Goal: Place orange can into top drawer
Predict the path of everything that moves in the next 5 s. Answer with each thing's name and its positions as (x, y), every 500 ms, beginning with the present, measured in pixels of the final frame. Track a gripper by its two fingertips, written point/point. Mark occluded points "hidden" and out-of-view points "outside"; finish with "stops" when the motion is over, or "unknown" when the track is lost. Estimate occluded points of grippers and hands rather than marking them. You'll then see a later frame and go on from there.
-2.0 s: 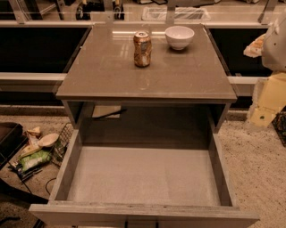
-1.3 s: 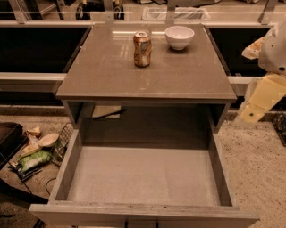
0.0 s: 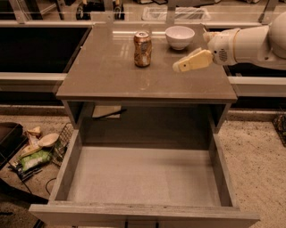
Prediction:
orange can: (143, 49) (143, 49) (143, 49) (143, 49) (143, 49) (139, 49) (133, 49) (131, 43) (134, 29) (139, 28) (144, 49)
robot gripper with yellow fingers: (175, 68)/(204, 35) (171, 65)/(200, 34) (157, 59)/(186, 30) (142, 49)/(172, 24) (131, 44)/(163, 21) (120, 47)/(145, 28) (118, 49)/(130, 38) (120, 44)/(129, 36) (123, 31)/(133, 22) (128, 30)/(139, 19) (133, 51)/(144, 40)

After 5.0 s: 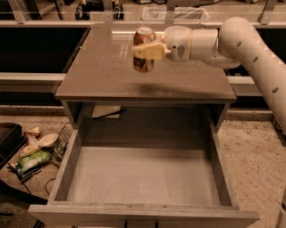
orange can: (144, 49) (151, 77) (153, 78) (153, 78) (153, 78) (153, 78) (154, 77) (154, 76) (153, 74) (156, 64) (162, 68)
robot gripper with yellow fingers: (133, 51)/(144, 40) (141, 80)/(152, 69) (144, 82)/(155, 70) (144, 82)/(155, 70) (144, 82)/(155, 70) (144, 82)/(155, 70) (143, 84)/(155, 70) (143, 88)/(159, 69) (142, 77)/(153, 65) (145, 67)/(156, 54) (149, 71)/(162, 57)

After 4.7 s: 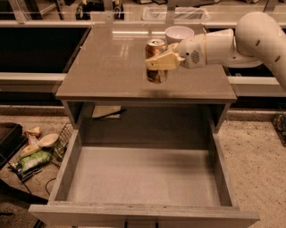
orange can: (156, 61) (164, 71) (174, 99) (174, 120) (170, 130) (161, 138) (142, 151) (128, 154) (122, 157) stops
robot gripper with yellow fingers: (146, 63)/(157, 51) (151, 76)/(165, 59) (159, 104)/(175, 86) (160, 125)/(176, 109) (158, 135)/(173, 119) (149, 143)/(164, 127) (131, 158)/(145, 140) (117, 161)/(131, 144) (112, 163)/(125, 147) stops

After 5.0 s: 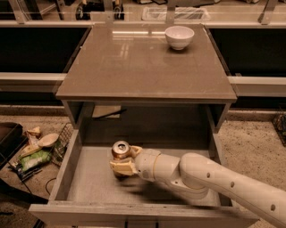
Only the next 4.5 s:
robot gripper with yellow fingers: (111, 165)/(124, 149) (107, 172)/(130, 145) (104, 179)/(135, 140) (108, 158)/(137, 122) (112, 137)/(139, 104) (111, 126)/(138, 91) (111, 122)/(136, 88) (110, 98)/(126, 72) (127, 92)/(131, 79) (144, 93)/(139, 87)

